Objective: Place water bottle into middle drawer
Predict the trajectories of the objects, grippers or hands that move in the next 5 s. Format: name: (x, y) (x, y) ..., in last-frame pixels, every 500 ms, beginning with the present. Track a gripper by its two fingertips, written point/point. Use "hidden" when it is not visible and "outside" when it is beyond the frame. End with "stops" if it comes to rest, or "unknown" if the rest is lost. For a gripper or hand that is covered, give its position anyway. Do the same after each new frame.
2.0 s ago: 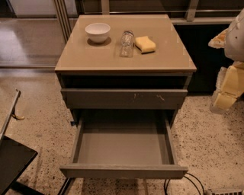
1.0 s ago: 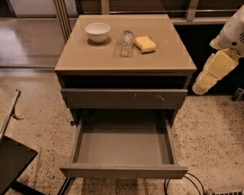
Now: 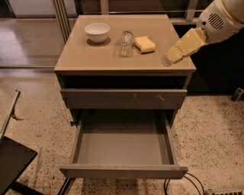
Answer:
robot gripper with yellow fingers: (165, 62)/(203, 45) (162, 58)/(203, 44) (158, 54)/(202, 44) (138, 47)/(187, 41) (120, 43)/(170, 40) (120, 41)/(170, 38) (117, 40)/(167, 38) (109, 40)/(158, 40) (103, 42)/(150, 42) (105, 43)/(146, 42) (108, 44)/(143, 44)

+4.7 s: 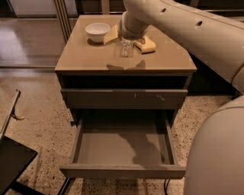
clear plastic water bottle: (127, 44) (127, 44) (127, 44) (127, 44) (127, 44) (126, 44) (125, 43) (127, 43) (132, 42) (137, 41) (141, 39)
robot gripper with yellow fingers: (105, 43)/(144, 43) (109, 44)/(142, 45) (111, 45)/(142, 46) (111, 47)/(142, 47) (109, 48)/(140, 51) (110, 49)/(137, 51) (116, 50)/(133, 50) (118, 49)/(134, 49) (123, 50)/(138, 48) (129, 51)/(141, 48) (135, 53)/(144, 48)

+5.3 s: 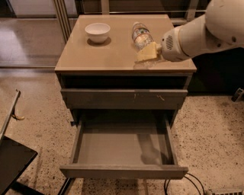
clear plastic water bottle: (145, 45) (148, 46) (142, 43) (137, 59) (136, 87) (134, 113) (130, 129) (127, 129) (121, 130) (113, 131) (106, 131)
robot gripper with yellow fingers: (138, 59)/(148, 51) (142, 61)/(151, 53) (138, 58)/(146, 50) (136, 76)/(144, 66) (138, 104)/(144, 94) (137, 128)/(143, 118) (132, 143)/(138, 134) (129, 144)/(135, 134) (123, 144)/(129, 134) (114, 143)/(120, 135) (106, 143)/(112, 135)

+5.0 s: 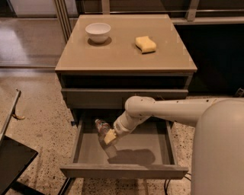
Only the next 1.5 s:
clear plastic water bottle: (106, 131) (105, 133) (104, 135) (104, 136)

